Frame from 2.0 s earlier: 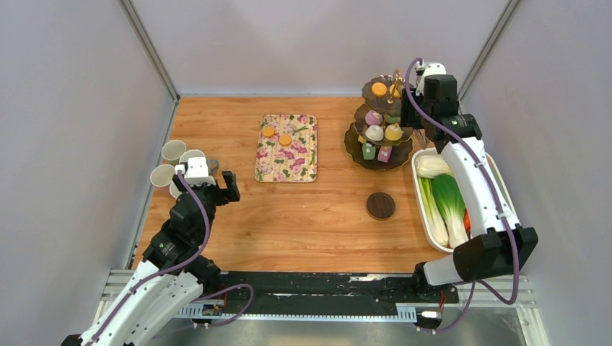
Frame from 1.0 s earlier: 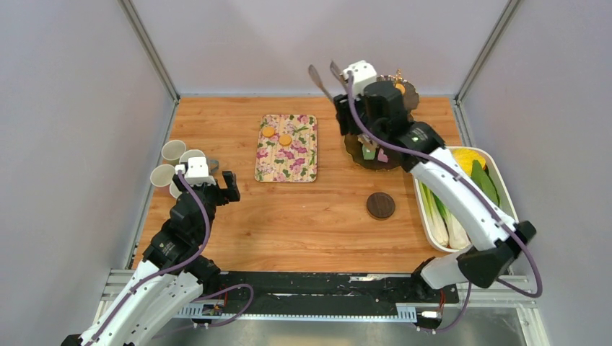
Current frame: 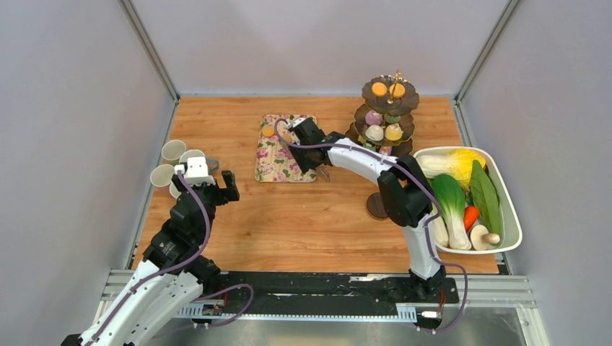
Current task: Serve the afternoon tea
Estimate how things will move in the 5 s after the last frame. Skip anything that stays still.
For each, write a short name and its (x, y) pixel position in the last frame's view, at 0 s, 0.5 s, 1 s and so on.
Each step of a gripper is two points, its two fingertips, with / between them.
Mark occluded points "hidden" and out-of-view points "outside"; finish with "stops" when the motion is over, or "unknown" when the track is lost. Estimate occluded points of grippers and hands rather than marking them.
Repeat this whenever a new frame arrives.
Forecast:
round orange cookie: (285, 140) (286, 137) (296, 118) (310, 94) hidden (384, 105) stops
metal serving tongs: (304, 156) (305, 154) (319, 140) (356, 122) (398, 126) (401, 133) (381, 125) (334, 128) (302, 145) (291, 150) (289, 150)
robot's right gripper: (305, 166)/(316, 159) (303, 164)/(311, 159) (314, 148)/(322, 143) (350, 121)/(361, 116) (390, 132)/(402, 129) (389, 141)/(404, 137) (381, 128)/(401, 123) (330, 136)/(346, 127) (301, 161)/(313, 152) (290, 160)/(301, 151) (289, 156)/(298, 149)

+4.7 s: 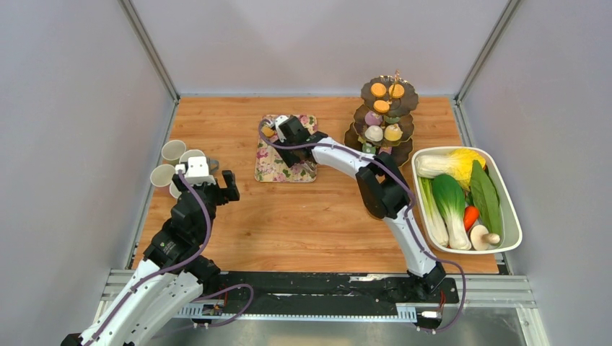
round orange cookie: (269, 131) (269, 130) (285, 114) (315, 94) (370, 95) (399, 100) (399, 105) stops
metal serving tongs: (289, 150) (289, 149) (307, 137) (339, 121) (387, 126) (410, 132) (410, 132) (405, 126) (340, 146) (302, 147) (292, 146)
robot's right gripper: (289, 159)/(299, 151) (291, 155)/(298, 149) (307, 149)/(315, 143) (336, 128)/(348, 122) (395, 130)/(409, 127) (406, 141)/(418, 139) (400, 140)/(420, 138) (405, 138)/(422, 134) (335, 159)/(347, 149) (296, 155)/(309, 152) (283, 148)/(296, 147)

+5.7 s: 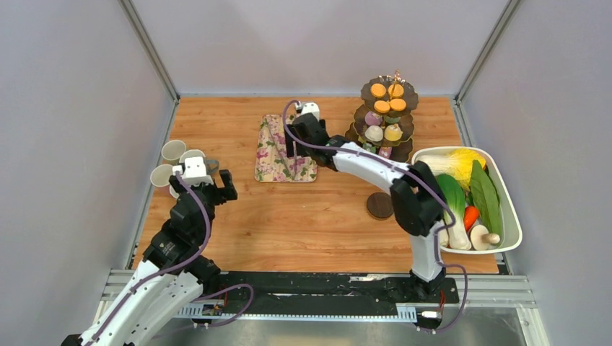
metal serving tongs: (286, 145) (286, 145) (286, 137) (285, 121) stops
floral rectangular tray: (286, 148) (286, 148) (287, 140) (287, 123) stops
dark wooden coaster: (381, 205) (381, 205) hidden hidden (381, 205) (380, 205) (370, 206) (341, 206) stops
dark wooden coaster: hidden hidden hidden hidden hidden hidden hidden (377, 206) (372, 207) (363, 207) (361, 207)
robot's left gripper: (199, 176)/(230, 173) (197, 176)/(228, 172) (195, 177)/(226, 173) (195, 177)/(226, 173) (194, 177)/(225, 173) (187, 180)/(219, 174) (184, 181)/(215, 174) (190, 180)/(222, 174) stops
robot's right gripper: (290, 147)/(312, 143) (288, 195)/(304, 190) (275, 178)/(292, 173) (285, 160)/(306, 155) (338, 176)/(367, 174) (359, 204)/(387, 205) (333, 202)/(355, 201) (328, 187)/(352, 186) (353, 199)/(377, 201) (330, 200)/(349, 201) (319, 207)/(338, 205)

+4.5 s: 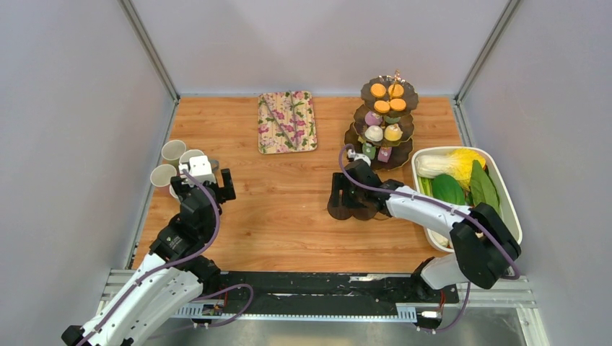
dark wooden coaster: (341, 206) (341, 206) (307, 202) stops
dark wooden coaster: (363, 207) (361, 207) (356, 207) (356, 207) (353, 205) (338, 196) (338, 196) (338, 192) (337, 186) stops
robot's left gripper: (193, 180)/(225, 175) (194, 180)/(225, 175) (193, 180)/(224, 175) (193, 180)/(224, 175) (194, 180)/(226, 175) (196, 179)/(227, 175) (230, 185)/(257, 184) (239, 193)/(265, 193) (225, 187)/(254, 184) (212, 174)/(242, 168) (206, 172)/(237, 166)
robot's right gripper: (330, 200)/(350, 201) (320, 207)/(338, 205) (282, 203)/(299, 198) (323, 198)/(342, 194) (322, 202)/(341, 200) (323, 182)/(341, 179) (333, 197)/(355, 193) (328, 203)/(352, 197) (327, 191)/(350, 187) (302, 206)/(326, 196) (296, 209)/(319, 200)

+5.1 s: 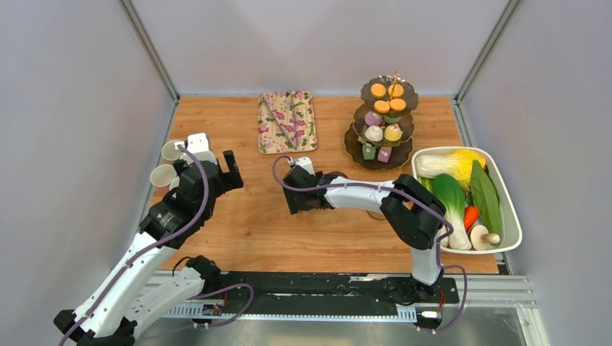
dark wooden coaster: (307, 198) (308, 188) stops
light wooden coaster: (381, 206) (381, 206) (381, 206) (381, 206) (381, 206) (375, 208) (364, 210) (359, 211) (343, 212) (331, 212) (318, 212)
robot's right gripper: (296, 205)/(318, 198) (300, 192)/(323, 189) (307, 186)/(334, 183) (366, 197)/(394, 201) (366, 205)/(392, 208) (343, 212)/(366, 209) (323, 214)/(347, 208) (351, 208)/(377, 207) (330, 214)/(351, 210) (328, 212)/(346, 208) (308, 210)/(324, 206)

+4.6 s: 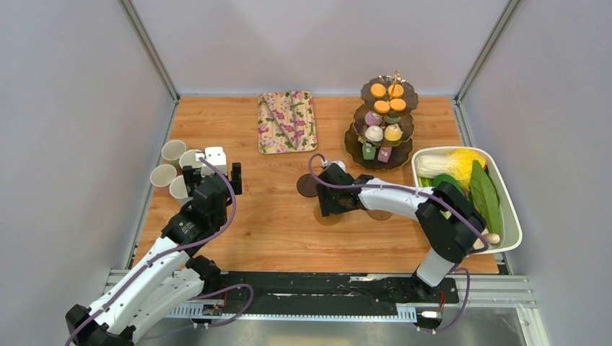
light wooden coaster: (328, 212) (314, 211) stops
light wooden coaster: (380, 207) (380, 207) (381, 207) (382, 207) (383, 207) (364, 212) (354, 209) (354, 209) (345, 209) stops
robot's right gripper: (324, 212)/(340, 208) (307, 207)/(323, 204) (308, 205)/(330, 201) (361, 202)/(387, 205) (367, 206)/(390, 208) (333, 212)/(355, 210) (327, 201)/(348, 200) (356, 210)/(374, 211) (350, 208)/(358, 209) (347, 205)/(354, 206) (317, 204)/(330, 201)

